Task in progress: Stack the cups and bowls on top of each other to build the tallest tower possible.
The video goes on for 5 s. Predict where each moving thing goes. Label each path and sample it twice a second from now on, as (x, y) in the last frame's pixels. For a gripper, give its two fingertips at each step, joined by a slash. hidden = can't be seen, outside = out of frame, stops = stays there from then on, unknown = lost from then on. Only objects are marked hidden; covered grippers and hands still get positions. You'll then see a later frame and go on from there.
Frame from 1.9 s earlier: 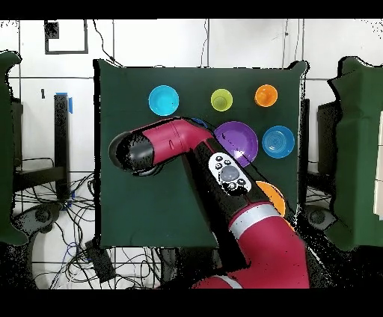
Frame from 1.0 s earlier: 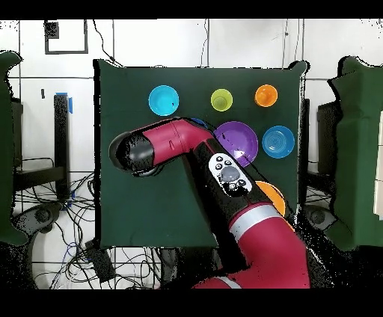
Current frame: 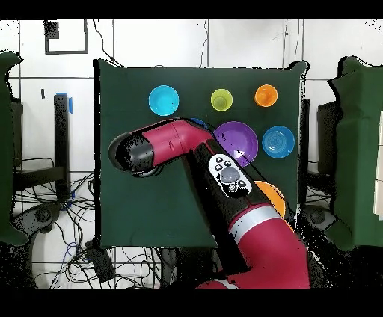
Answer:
gripper: (139, 155)/(139, 155) (139, 156)/(139, 156) (139, 157)/(139, 157) (139, 157)/(139, 157) (139, 158)/(139, 158) (139, 160)/(139, 160) (139, 163)/(139, 163) (139, 162)/(139, 162) (138, 160)/(138, 160) (135, 159)/(135, 159) (135, 161)/(135, 161)

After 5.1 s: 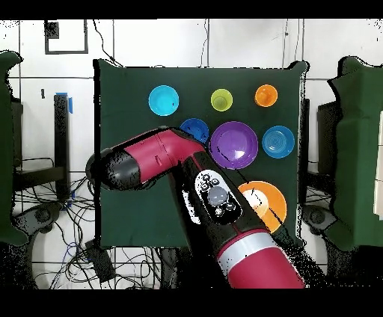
gripper: (135, 161)/(135, 161) (134, 162)/(134, 162) (134, 162)/(134, 162) (140, 160)/(140, 160) (148, 156)/(148, 156) (147, 153)/(147, 153) (150, 155)/(150, 155) (158, 153)/(158, 153) (167, 149)/(167, 149) (170, 147)/(170, 147) (169, 150)/(169, 150)

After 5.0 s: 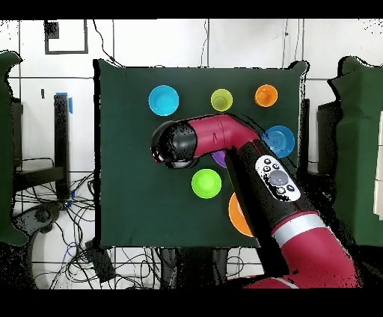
gripper: (169, 150)/(169, 150) (169, 152)/(169, 152) (170, 150)/(170, 150) (170, 150)/(170, 150) (173, 145)/(173, 145) (175, 141)/(175, 141) (176, 141)/(176, 141) (173, 146)/(173, 146) (171, 151)/(171, 151) (170, 153)/(170, 153) (167, 153)/(167, 153)

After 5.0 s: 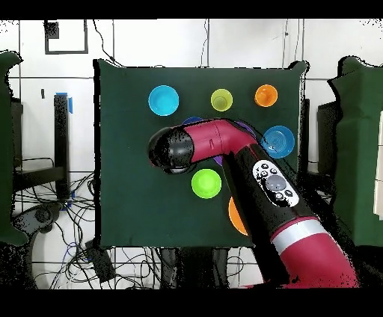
gripper: (167, 153)/(167, 153) (165, 153)/(165, 153) (163, 153)/(163, 153) (161, 150)/(161, 150) (159, 152)/(159, 152) (159, 152)/(159, 152) (159, 151)/(159, 151) (159, 151)/(159, 151) (159, 151)/(159, 151) (153, 154)/(164, 149) (153, 154)/(164, 149)

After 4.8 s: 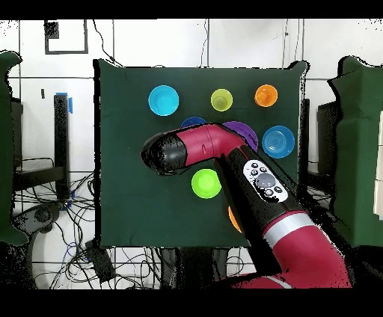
gripper: (153, 154)/(164, 149) (153, 155)/(164, 149) (154, 158)/(166, 152) (150, 157)/(164, 151) (144, 157)/(157, 151) (128, 159)/(141, 152) (118, 164)/(129, 158) (122, 174)/(133, 168) (127, 173)/(138, 168) (137, 169)/(148, 164) (140, 169)/(152, 163)

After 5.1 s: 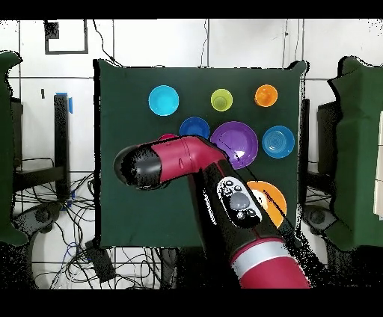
gripper: (140, 167)/(152, 161) (142, 154)/(153, 149) (143, 148)/(155, 143) (142, 151)/(154, 146) (142, 152)/(154, 147) (146, 149)/(157, 144) (152, 146)/(157, 144) (157, 137)/(157, 137) (157, 138)/(157, 138) (155, 148)/(155, 148) (151, 162)/(151, 162)

